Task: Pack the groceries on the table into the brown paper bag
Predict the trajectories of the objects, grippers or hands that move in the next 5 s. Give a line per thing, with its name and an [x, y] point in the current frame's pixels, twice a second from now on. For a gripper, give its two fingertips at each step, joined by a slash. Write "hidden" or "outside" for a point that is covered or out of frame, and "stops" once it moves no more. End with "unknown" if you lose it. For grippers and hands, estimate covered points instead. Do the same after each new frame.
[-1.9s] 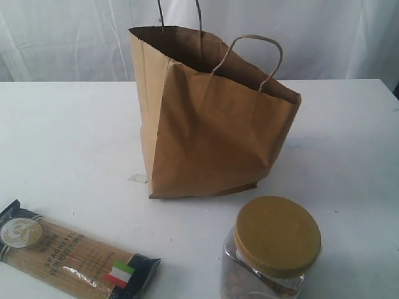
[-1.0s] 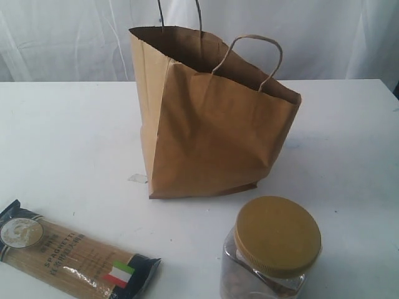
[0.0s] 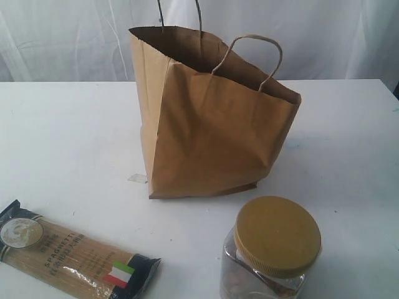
clear nut jar with gold lid: [271, 253] [271, 253] [271, 253] [271, 253] [271, 253] [271, 253] [271, 253] [271, 253] [265, 250] [263, 250] [260, 245]
robot's right gripper: outside outside outside outside outside outside outside [335, 255]/[335, 255] outside/[342, 260] outside/[307, 276] outside/[304, 265]

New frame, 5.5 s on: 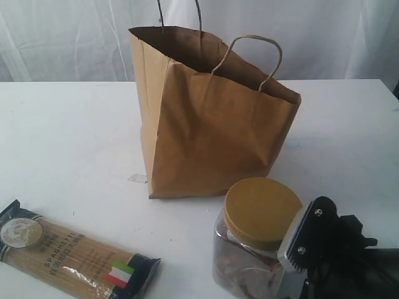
clear nut jar with gold lid: [257, 240] [256, 240] [251, 243] [246, 249] [245, 243] [245, 241] [246, 240] [248, 234] [241, 226] [274, 184] [218, 33]
robot's right gripper: outside/[291, 247] outside/[284, 249] outside/[276, 250] outside/[281, 278] outside/[313, 278] outside/[281, 256] [223, 275]/[275, 237] [226, 263]/[272, 244] [223, 243]/[267, 224] [258, 201]/[295, 185] outside

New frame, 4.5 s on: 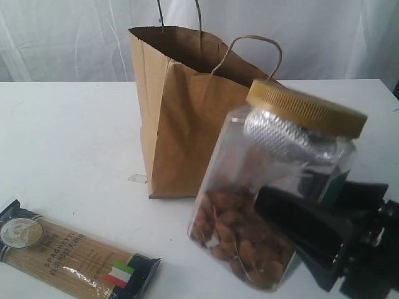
clear nut jar with gold lid: [274, 184] [218, 33] [202, 6] [196, 11] [204, 25] [209, 39] [210, 45] [214, 58] [216, 80] stops
robot's right gripper: [258, 201]/[295, 185] outside outside outside [181, 21]/outside [188, 45]/[229, 21] [190, 56]/[230, 32] [188, 63]/[231, 39] [185, 31]/[232, 7] outside outside

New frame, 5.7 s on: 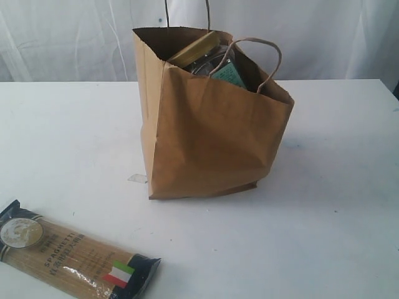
robot's left gripper: outside outside outside outside outside outside outside [8, 118]/[11, 120] [64, 167]/[65, 169] [112, 200]/[103, 264] [125, 218]/[104, 290]

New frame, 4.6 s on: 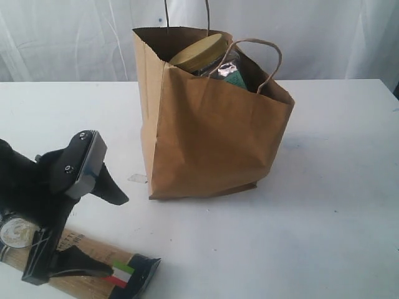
clear nut jar with gold lid: [215, 85] [215, 85] [215, 85] [215, 85] [215, 85] [215, 85] [215, 85] [215, 85] [210, 88] [203, 92] [203, 92]
spaghetti packet: [72, 254] [72, 254] [72, 254] [69, 217] [62, 123] [55, 30] [189, 7] [265, 9] [266, 12] [254, 16] [275, 29]
robot's left gripper: [121, 201]/[113, 267] [123, 224]/[102, 294] [113, 247]/outside [113, 240]/outside [106, 205]/[109, 232] outside/[71, 28] outside outside outside outside outside

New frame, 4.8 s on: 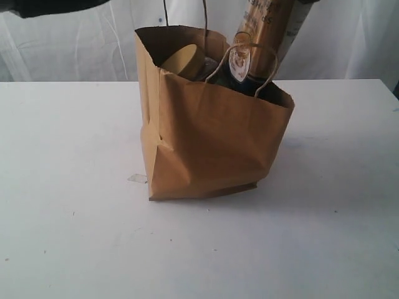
spaghetti packet: [272, 25] [279, 35] [277, 47] [242, 49] [239, 54] [232, 62] [227, 60] [218, 57] [212, 54] [208, 53] [208, 53]
robot's left gripper: outside outside outside outside [221, 1]/[249, 7] [204, 17]/[236, 26] outside/[236, 7] outside/[221, 3] outside/[219, 1] outside outside

